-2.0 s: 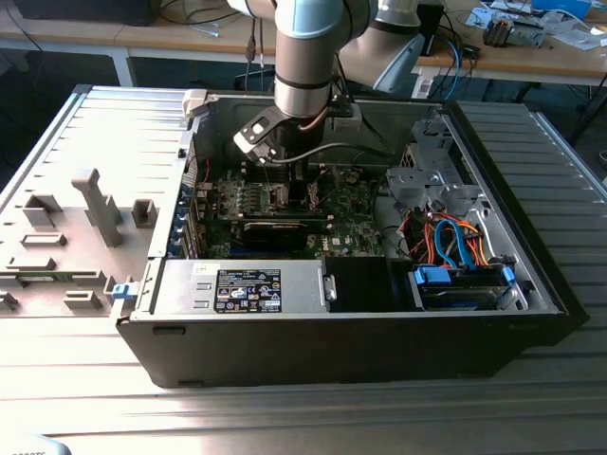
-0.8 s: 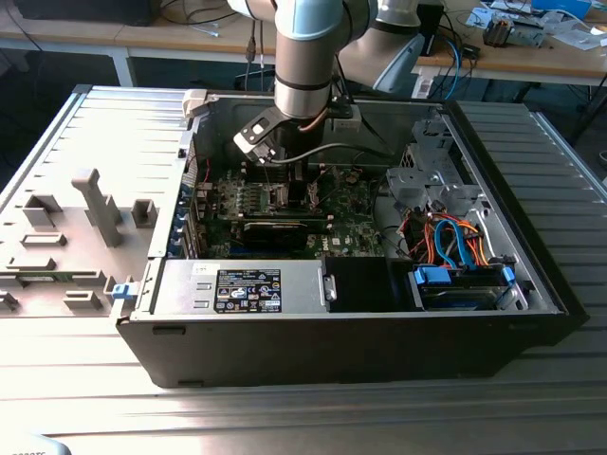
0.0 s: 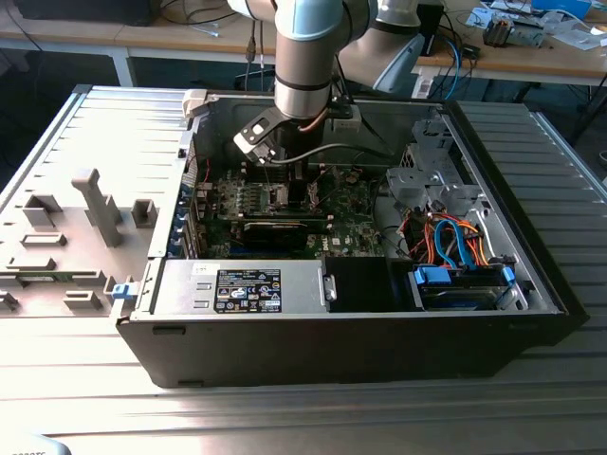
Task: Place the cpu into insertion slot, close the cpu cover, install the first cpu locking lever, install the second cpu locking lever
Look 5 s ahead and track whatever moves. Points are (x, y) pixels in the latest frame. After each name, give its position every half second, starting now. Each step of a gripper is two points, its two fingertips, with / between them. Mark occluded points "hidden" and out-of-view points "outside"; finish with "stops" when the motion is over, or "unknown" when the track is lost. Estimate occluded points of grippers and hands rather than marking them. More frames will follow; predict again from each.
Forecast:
gripper: (293, 208)/(292, 188) (293, 208)/(292, 188) (294, 208)/(292, 188) (295, 209)/(292, 189) (295, 209)/(292, 189) (295, 205)/(292, 185) (295, 201)/(292, 185) (294, 192)/(293, 187) (294, 186)/(294, 185) stops

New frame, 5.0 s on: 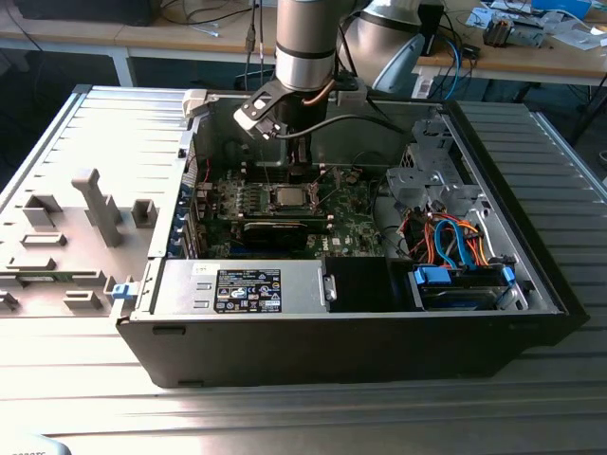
gripper: (294, 182)/(294, 182) (294, 182)/(294, 182) (295, 182)/(295, 182) (300, 183)/(300, 182) (309, 179)/(309, 179) (316, 177)/(316, 177) (325, 176)/(324, 175) (336, 174)/(336, 174) (345, 174)/(345, 173) (353, 174)/(353, 174) (352, 177)/(352, 177)

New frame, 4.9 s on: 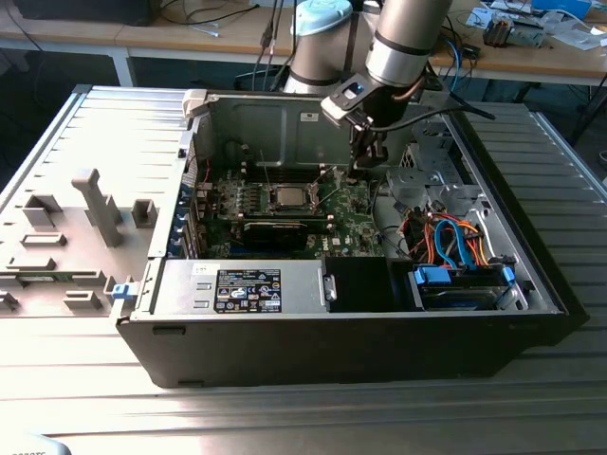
metal CPU socket cover: (326, 185) (322, 184) (315, 185) (305, 190) (294, 195) stops
gripper: (352, 177)/(352, 176) (341, 176)/(341, 176) (332, 175)/(332, 175) (323, 172)/(323, 172) (316, 172)/(316, 172) (309, 175)/(309, 175) (299, 179)/(299, 179) (288, 188)/(288, 187) (283, 192)/(283, 192) (281, 196)/(281, 195) (281, 198)/(281, 198)

